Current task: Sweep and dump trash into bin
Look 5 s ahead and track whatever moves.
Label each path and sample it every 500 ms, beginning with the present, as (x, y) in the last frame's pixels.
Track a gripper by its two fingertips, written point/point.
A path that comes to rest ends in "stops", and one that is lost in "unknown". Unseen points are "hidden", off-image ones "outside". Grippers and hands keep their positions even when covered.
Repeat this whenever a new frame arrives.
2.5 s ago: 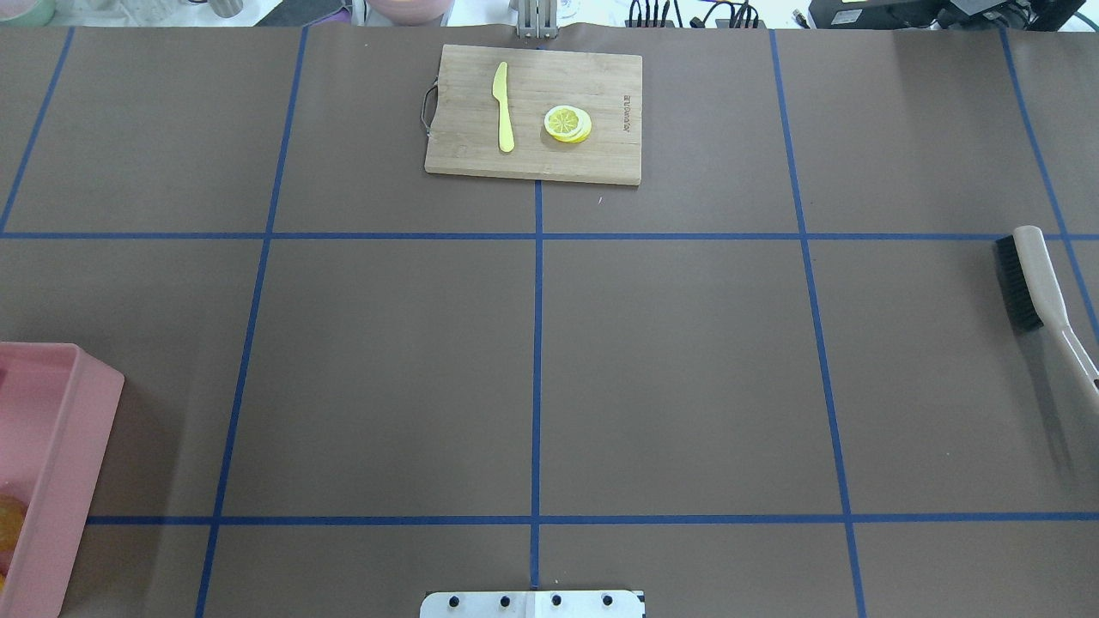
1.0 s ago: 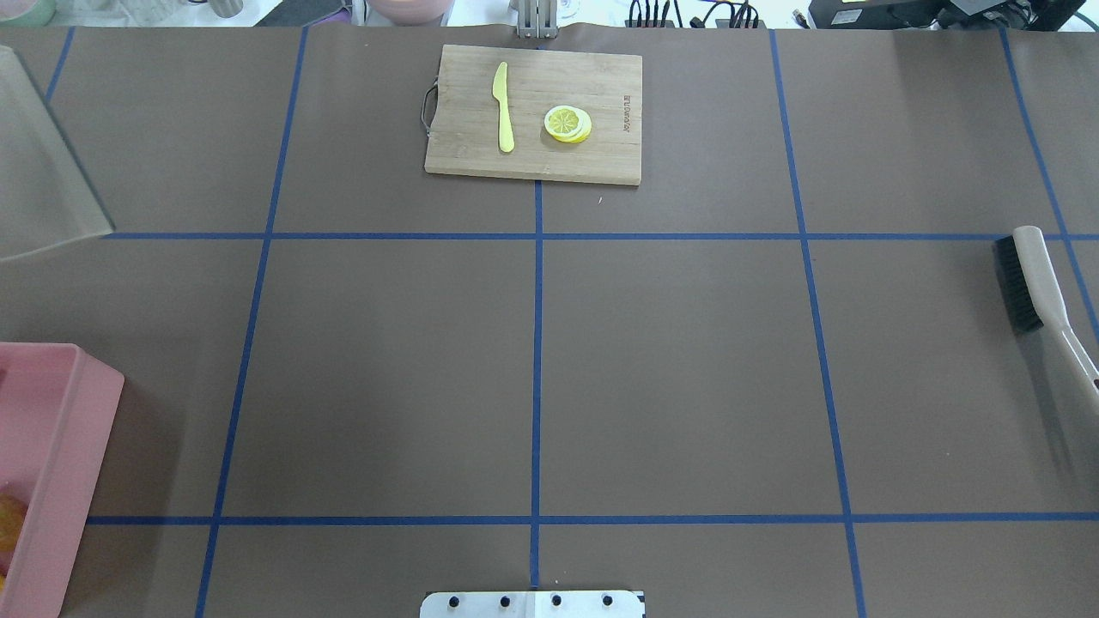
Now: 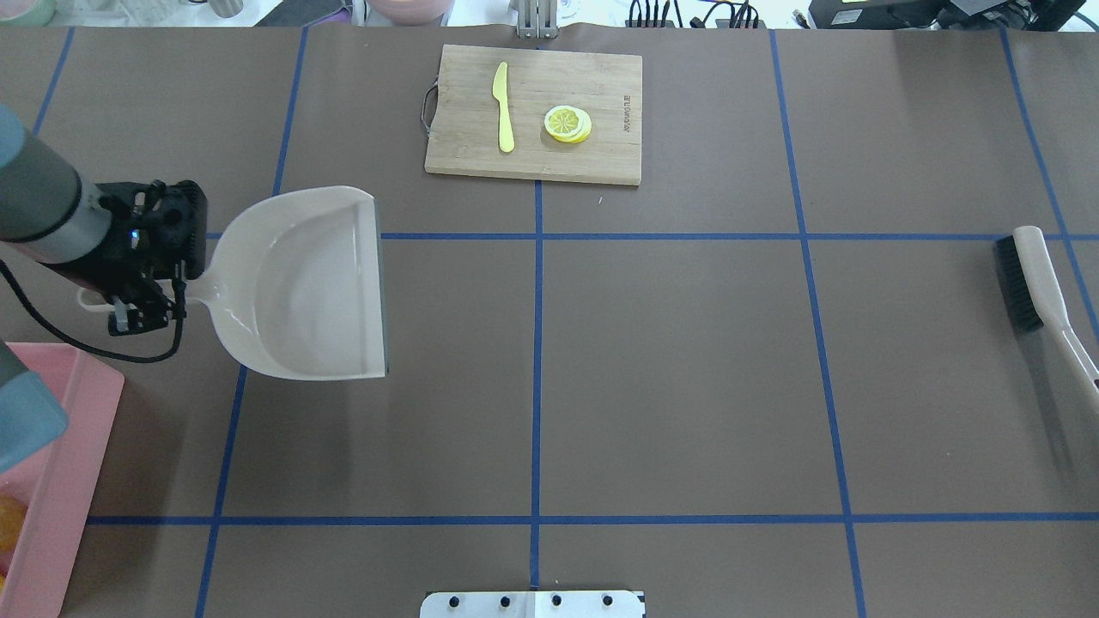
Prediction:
white plastic dustpan: (288, 287) (337, 359) (335, 406) (306, 429) (287, 431) (291, 416) stops
robot's left gripper: (170, 287)/(168, 311) (236, 366)/(235, 389) (240, 414)/(238, 438) (205, 425)/(200, 450) (175, 426)/(169, 451) (185, 409)/(181, 434) (189, 401)/(184, 426) (190, 386)/(180, 441) (189, 374)/(175, 447) (152, 317)/(149, 393) (56, 215)/(89, 286)

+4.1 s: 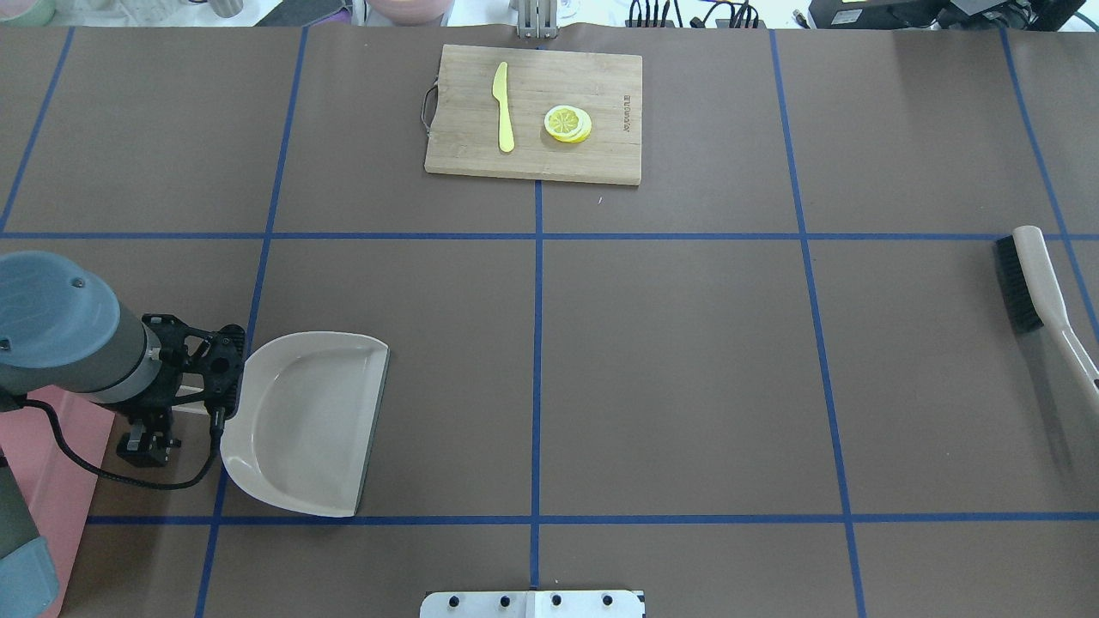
robot's left gripper: (187, 370)/(174, 444) (134, 295)/(135, 371) (33, 200)/(75, 267) outside outside outside outside outside outside outside outside

